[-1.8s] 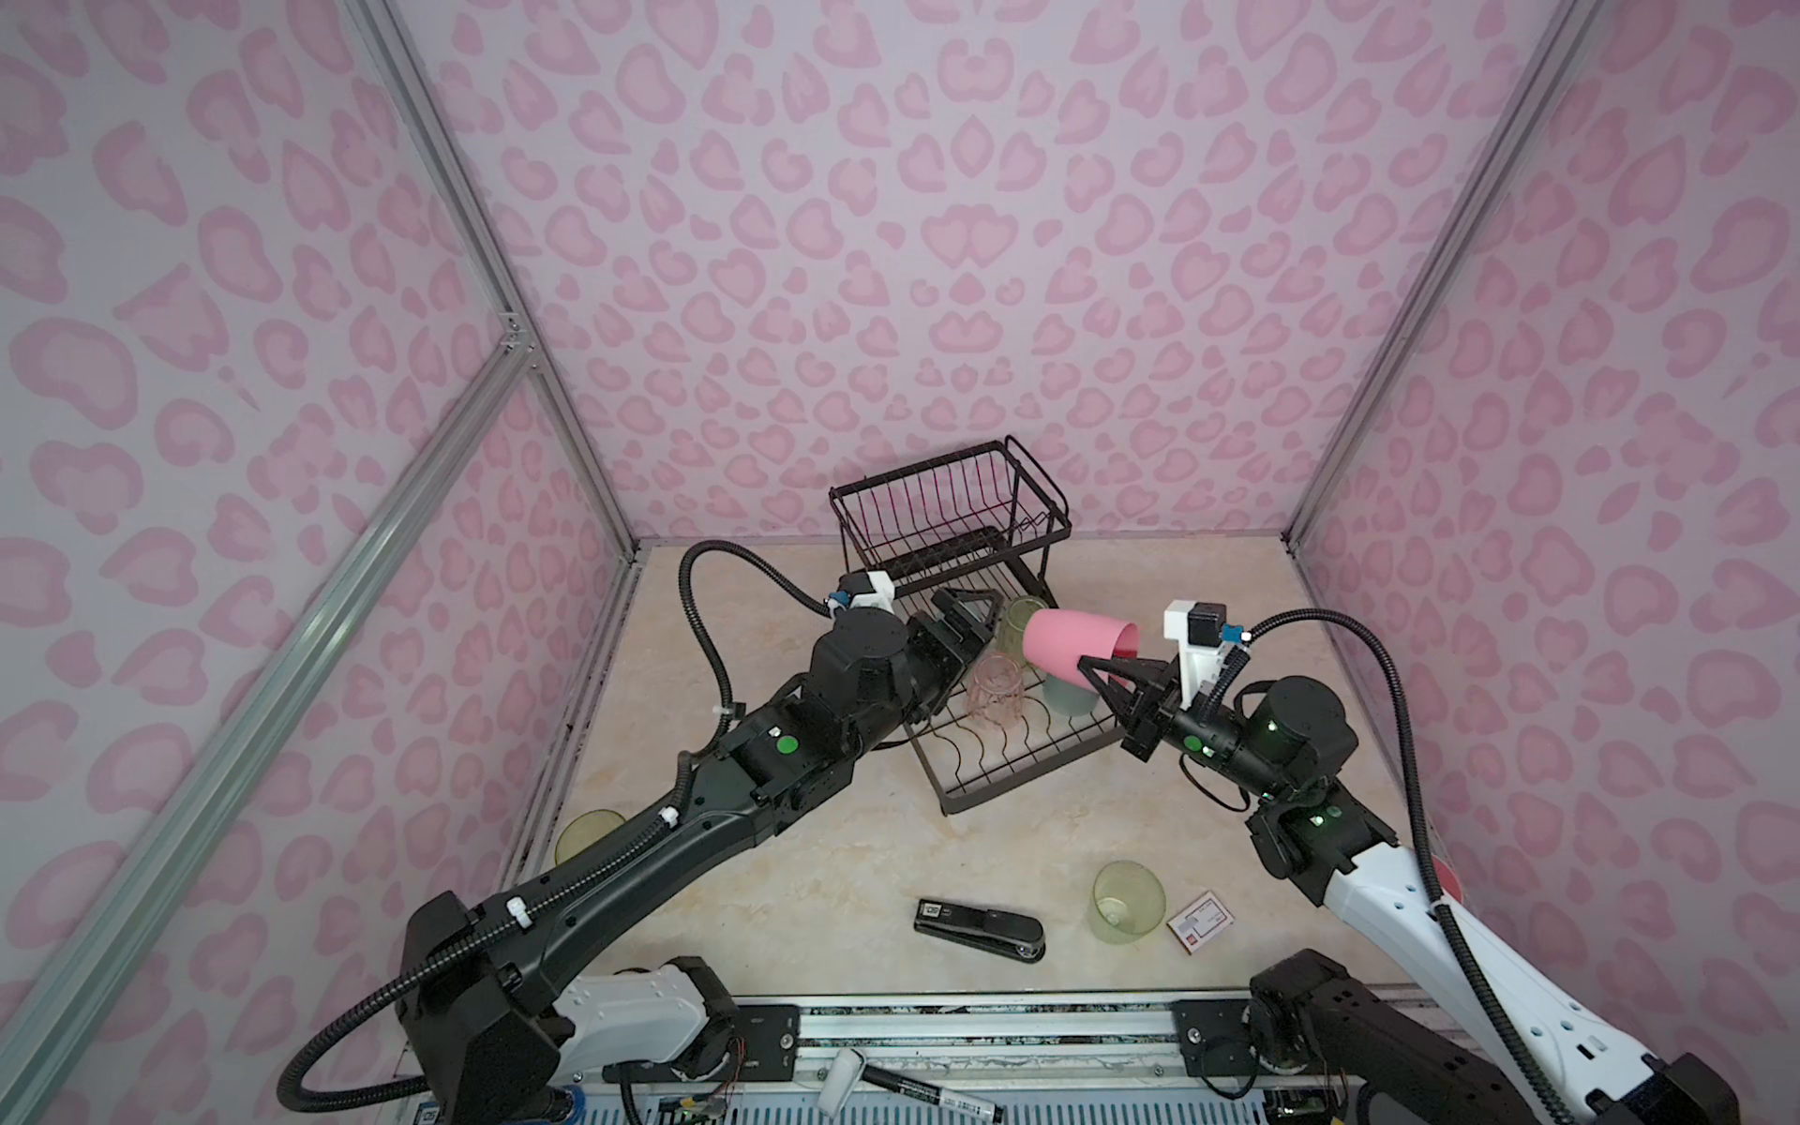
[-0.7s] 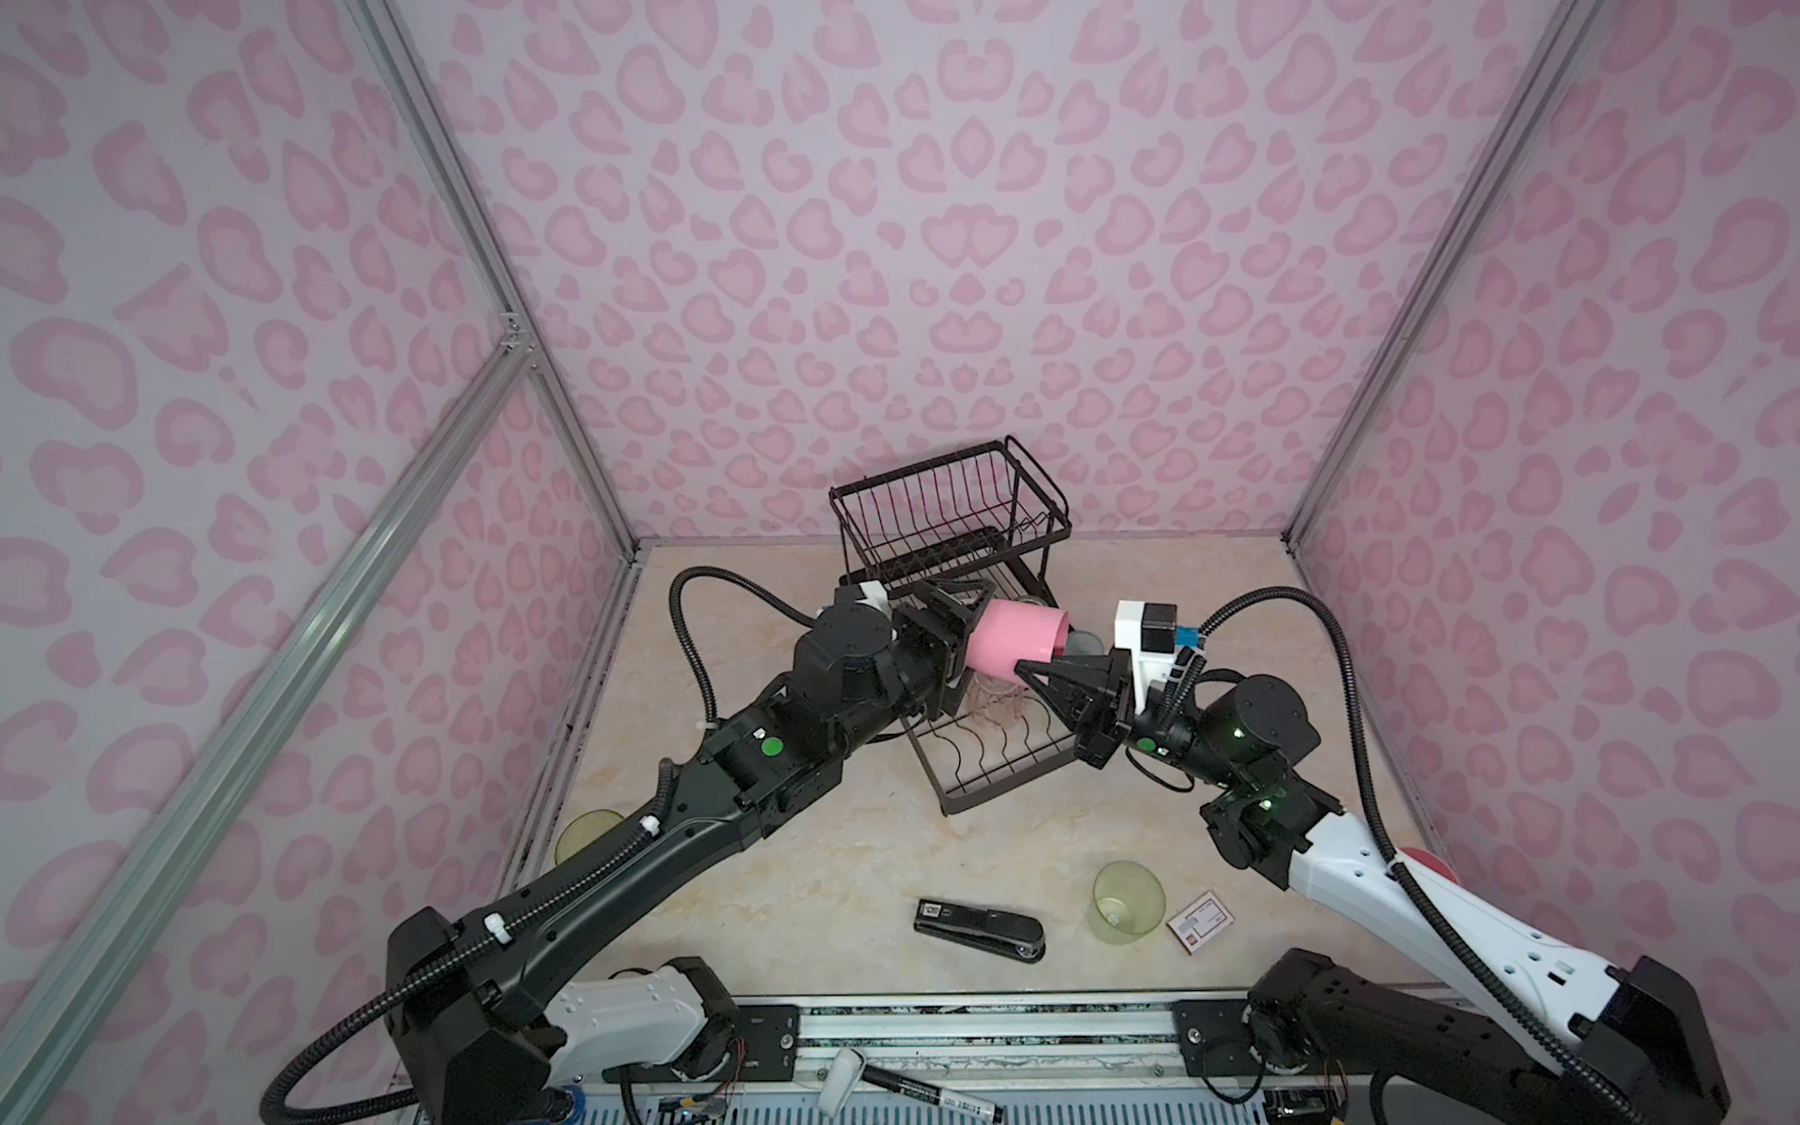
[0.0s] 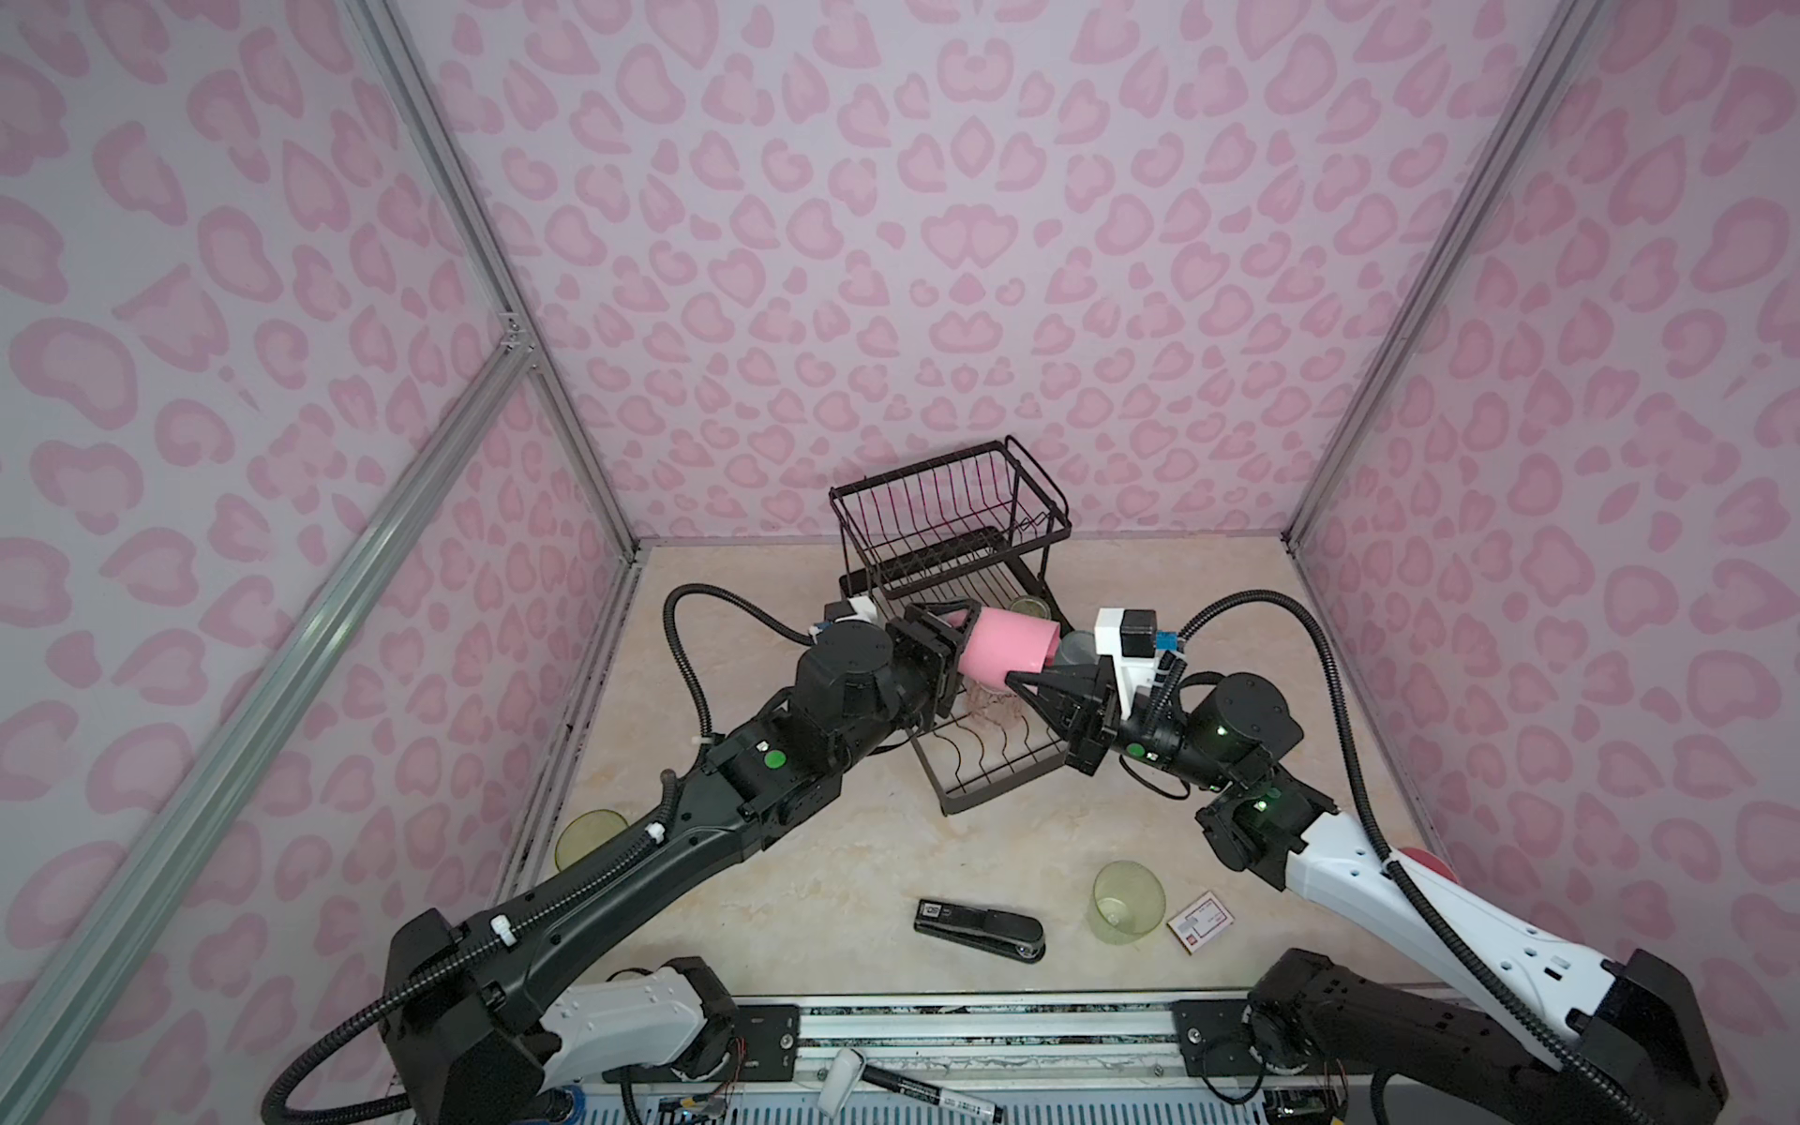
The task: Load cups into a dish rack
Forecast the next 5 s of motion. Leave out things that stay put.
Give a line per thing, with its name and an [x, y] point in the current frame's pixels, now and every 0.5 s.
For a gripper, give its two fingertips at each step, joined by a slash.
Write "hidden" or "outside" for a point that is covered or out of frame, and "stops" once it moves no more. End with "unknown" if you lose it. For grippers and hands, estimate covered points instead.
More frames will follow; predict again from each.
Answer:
opaque pink cup: [1010, 650] [1002, 650] [993, 650] [984, 650] [970, 663] [956, 677] [955, 692] [956, 700] [946, 698] [937, 694] [932, 692]
robot's left gripper: [966, 650]/[976, 605] [964, 655]/[977, 599] [963, 653]/[974, 605] [947, 653]/[963, 608] [915, 658]/[945, 621] [919, 671]/[970, 652] [932, 692]/[989, 688] [939, 691]/[994, 692] [919, 688]/[973, 687] [907, 684]/[959, 682] [906, 678]/[956, 674]
robot's right gripper: [1010, 673]/[1010, 672] [996, 673]/[997, 672] [990, 673]/[991, 672] [1000, 687]/[1018, 659] [1068, 658]/[1093, 649] [1131, 653]/[1158, 659] [1140, 664]/[1168, 672] stops

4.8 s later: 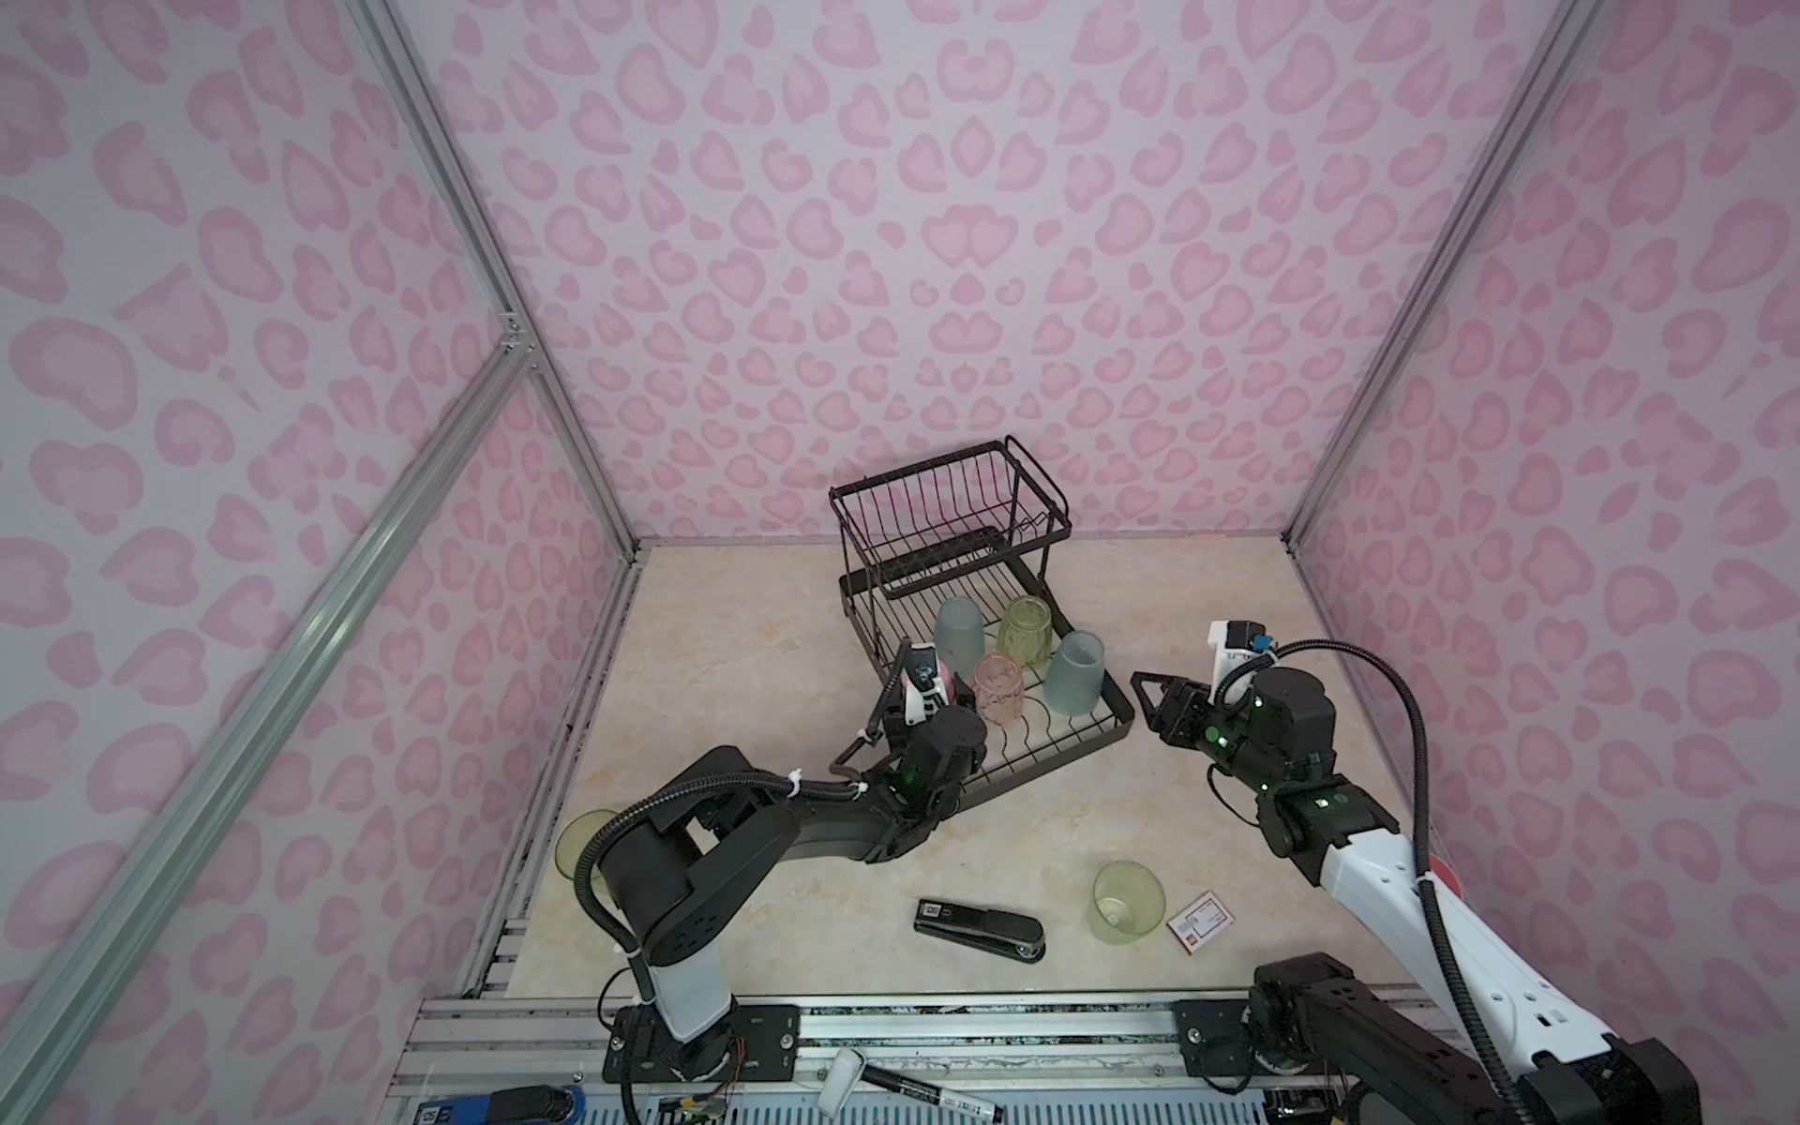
robot's left gripper: [905, 680]/[956, 677] [906, 675]/[955, 671] [903, 673]/[957, 667] [899, 667]/[964, 661] [904, 668]/[974, 666] [932, 695]/[1002, 700] [1011, 787]/[1078, 810] [1069, 856]/[1124, 884] [1088, 882]/[1129, 906] [1094, 885]/[1108, 893] [1100, 869]/[1103, 871]
robot's right gripper: [1134, 676]/[1161, 683] [1133, 678]/[1160, 684] [1137, 674]/[1166, 680] [1143, 674]/[1178, 683] [1144, 682]/[1182, 692] [1154, 689]/[1192, 701] [1185, 707]/[1218, 724] [1210, 722]/[1242, 741] [1218, 744]/[1250, 764] [1217, 758]/[1247, 779] [1218, 761]/[1249, 782]

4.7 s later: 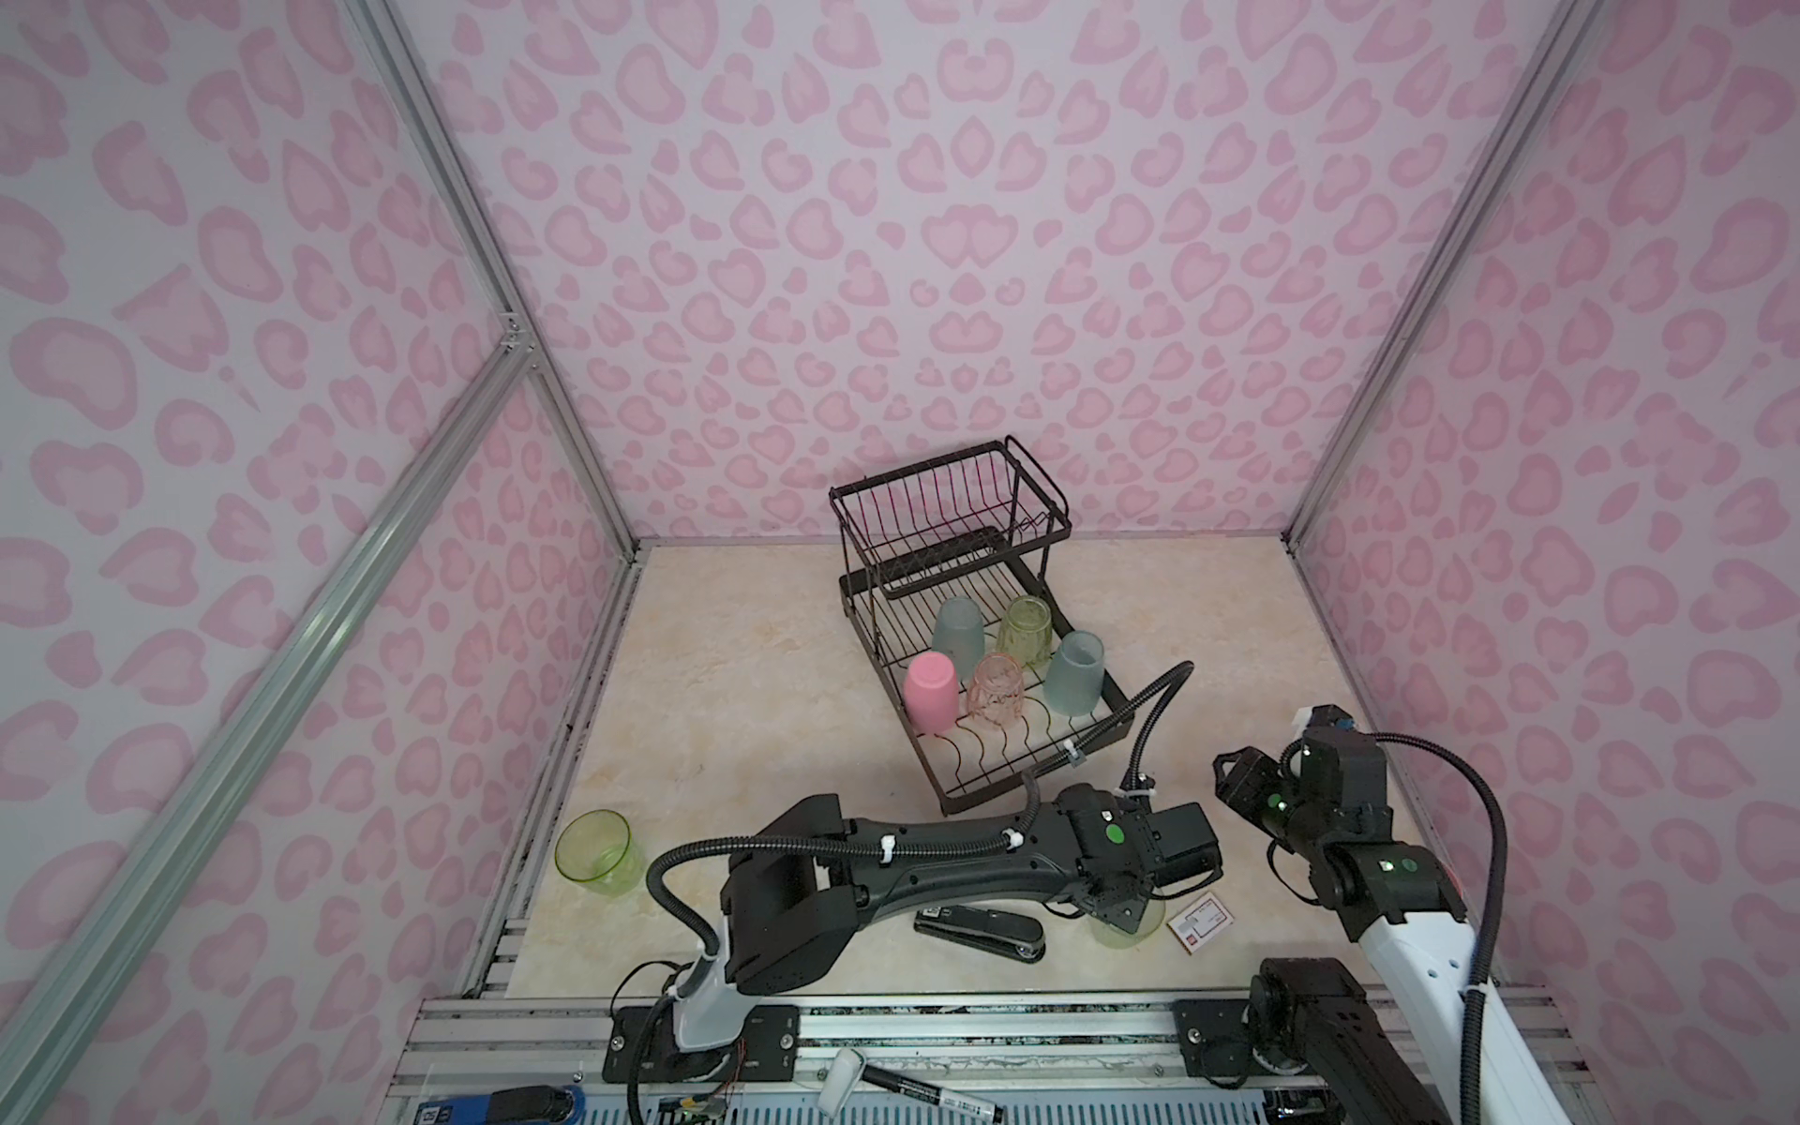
pale frosted green cup: [1125, 900] [1125, 880] [1065, 810] [1004, 740] [1022, 706] [1042, 683] [1067, 673] [1088, 662] [1100, 658] stops
robot's left gripper: [1090, 880]/[1102, 887] [1092, 856]/[1096, 858] [1037, 796]/[1041, 798] [965, 740]/[969, 740] [975, 708]/[978, 708] [998, 682]/[1000, 682] [1027, 669]/[1029, 669] [1052, 658]/[1054, 658] [1068, 648]/[1070, 648] [1070, 645]/[1082, 645] [1050, 649]/[1076, 648]
robot's right gripper: [1217, 760]/[1247, 781] [1219, 756]/[1251, 779] [1180, 737]/[1218, 757] [1128, 703]/[1162, 724] [1102, 657]/[1121, 690] [1128, 628]/[1129, 671] [1134, 610]/[1127, 655] [1129, 605]/[1120, 651] [1125, 603]/[1114, 649] [1127, 610]/[1119, 643] [1133, 620]/[1130, 656]

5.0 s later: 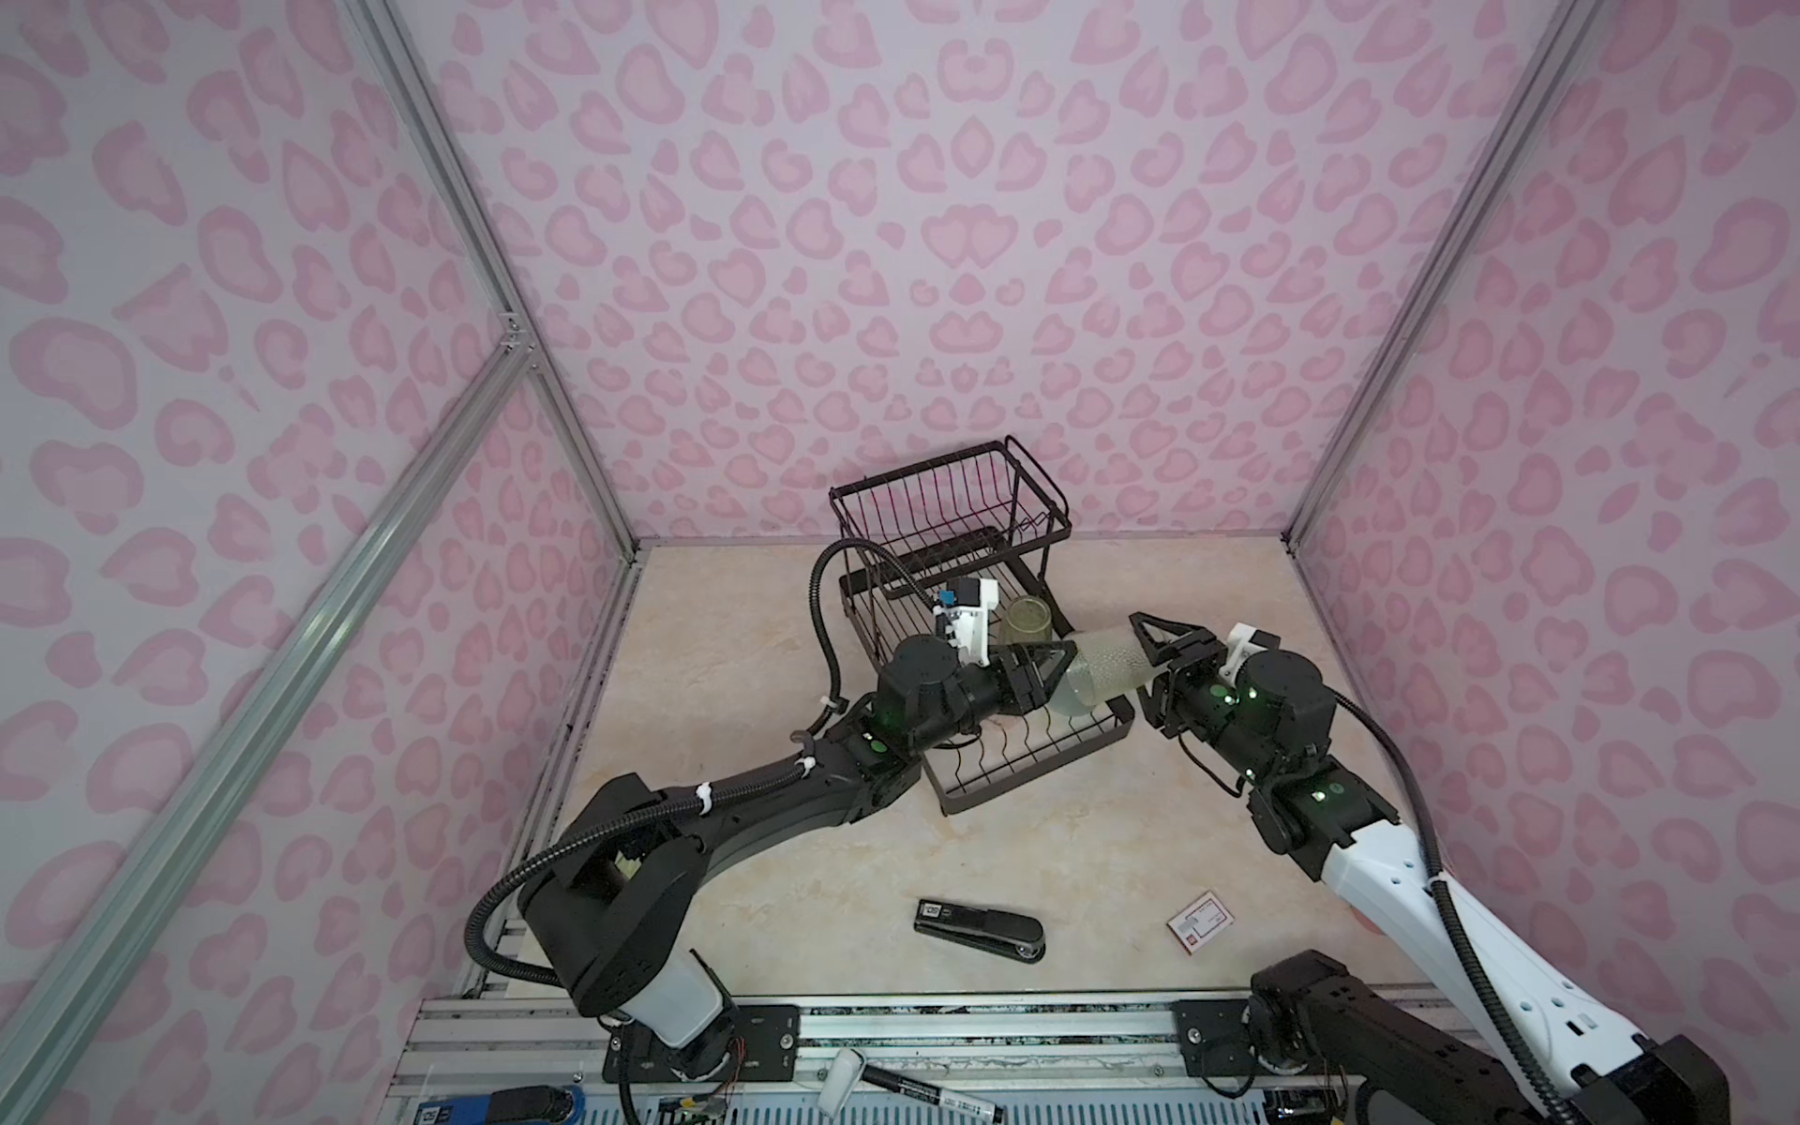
pale frosted green cup: [1102, 667] [1097, 669] [1072, 700] [1015, 714] [978, 730] [965, 744] stops
robot's left gripper: [1050, 649]/[1076, 648] [1019, 658]/[1050, 655] [954, 682]/[992, 677] [865, 702]/[907, 695] [809, 716]/[851, 705] [794, 724]/[837, 712] [789, 726]/[832, 715] [786, 729]/[828, 717] [781, 731]/[832, 716] [771, 747]/[826, 732] [732, 762]/[797, 740]
robot's right gripper: [1133, 620]/[1130, 656] [1132, 622]/[1143, 654] [1068, 651]/[1102, 663] [997, 695]/[1039, 686] [945, 714]/[986, 697] [930, 720]/[970, 703] [932, 731]/[972, 714] [931, 732]/[978, 713] [928, 722]/[984, 701] [932, 710]/[992, 686] [942, 740]/[998, 706]

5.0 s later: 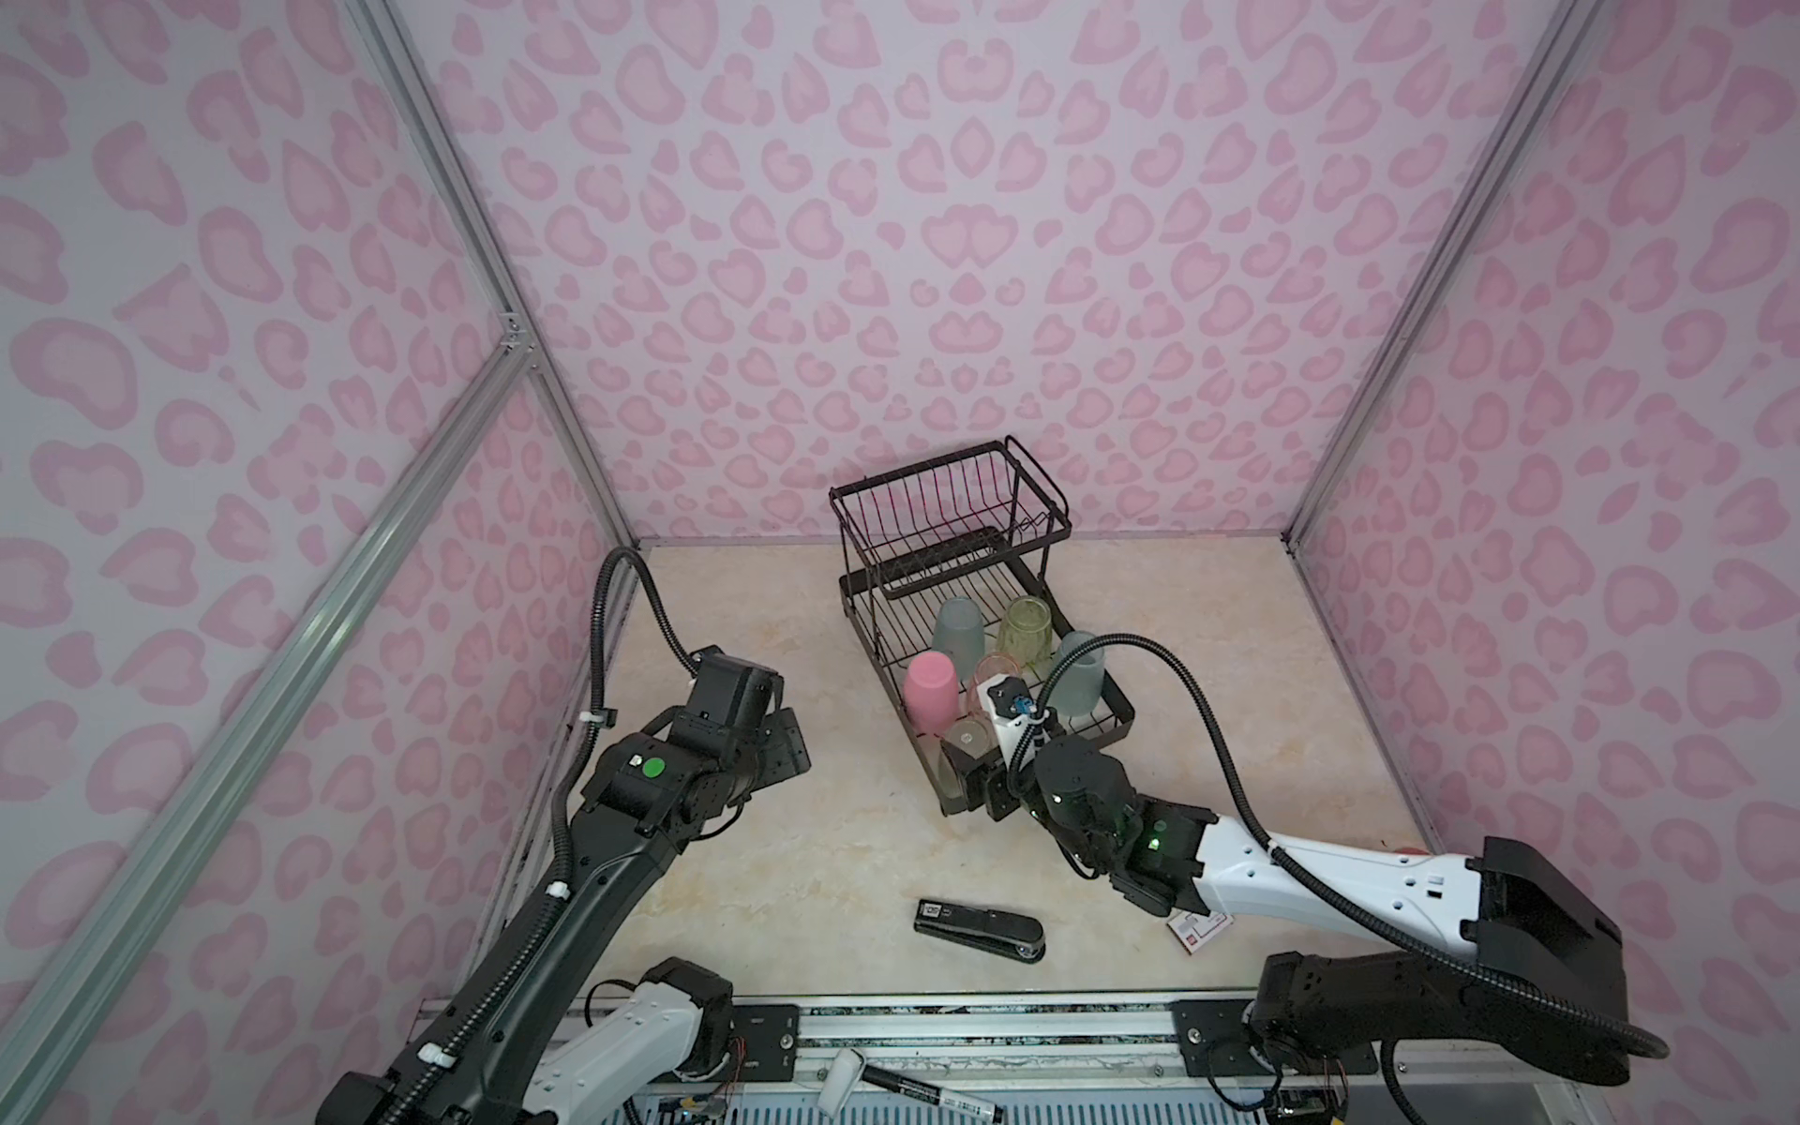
clear lime green cup: hidden hidden [599, 852] [599, 852] [599, 852] [599, 852] [601, 854] [602, 855] [602, 855] [597, 845] [679, 792]
robot's left gripper: [729, 761]/[794, 738] [695, 761]/[762, 731] [638, 787]/[699, 742] [613, 824]/[662, 772] [610, 832]/[653, 784] [615, 830]/[644, 796] [618, 834]/[637, 811] [616, 822]/[626, 809] [617, 832]/[631, 816] [622, 825]/[626, 820] [686, 769]/[689, 765]
robot's right gripper: [944, 743]/[1000, 708] [1012, 758]/[1069, 729] [995, 772]/[1047, 742] [932, 798]/[979, 753] [908, 799]/[954, 751] [921, 783]/[968, 739] [935, 770]/[982, 732] [931, 769]/[977, 732] [931, 769]/[976, 734] [932, 768]/[978, 733] [963, 732]/[1009, 712]

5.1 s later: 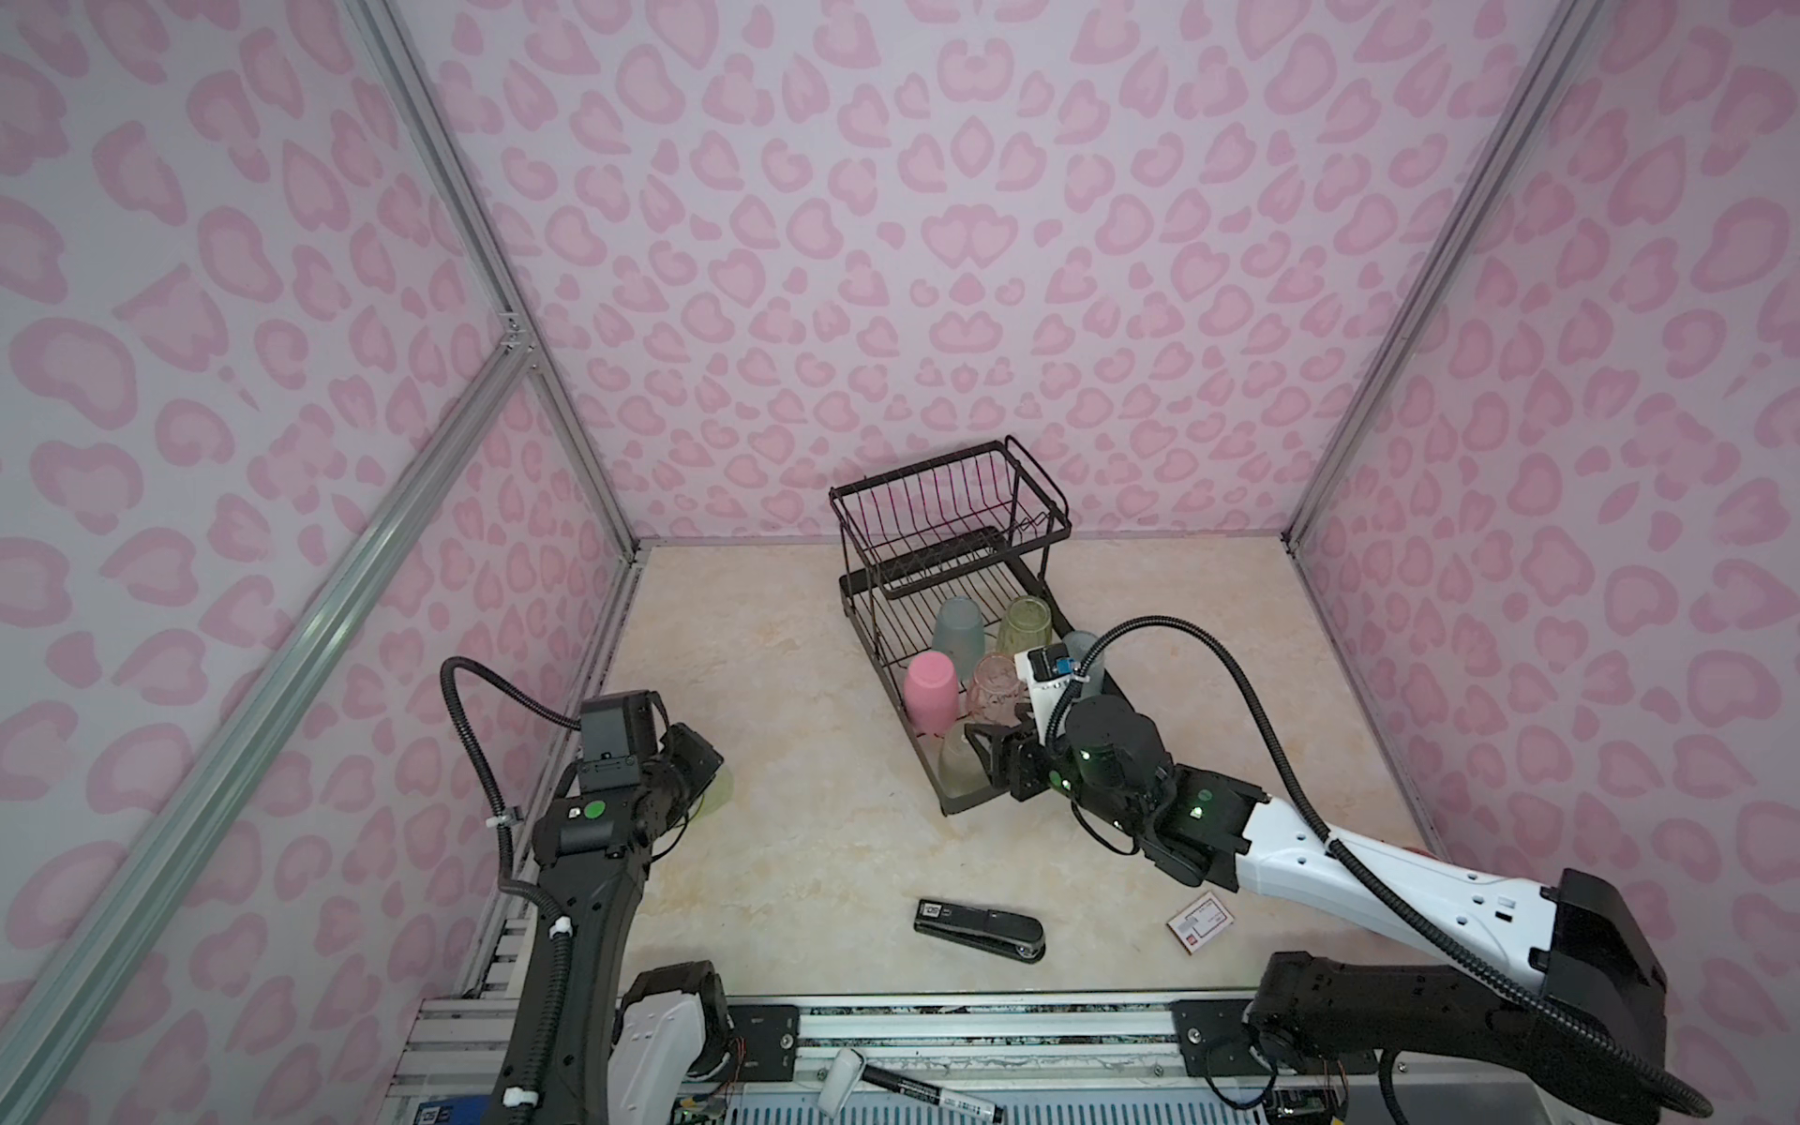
clear lime green cup: [692, 785] [804, 720] [886, 680] [938, 652] [967, 630] [984, 612] [1001, 593] stops
robot's left gripper: [701, 761]/[704, 757] [807, 697]/[809, 694] [890, 664]/[892, 662] [939, 640]/[941, 638] [964, 615]/[966, 613] [990, 592]/[991, 590] [1001, 578]/[1002, 576] stops
robot's right gripper: [966, 729]/[1012, 711] [1007, 695]/[1053, 694] [1037, 669]/[1076, 684] [1063, 615]/[1087, 648] [1047, 577]/[1054, 619] [1035, 561]/[1038, 603] [1032, 549]/[1033, 590] [1027, 544]/[1028, 585] stops

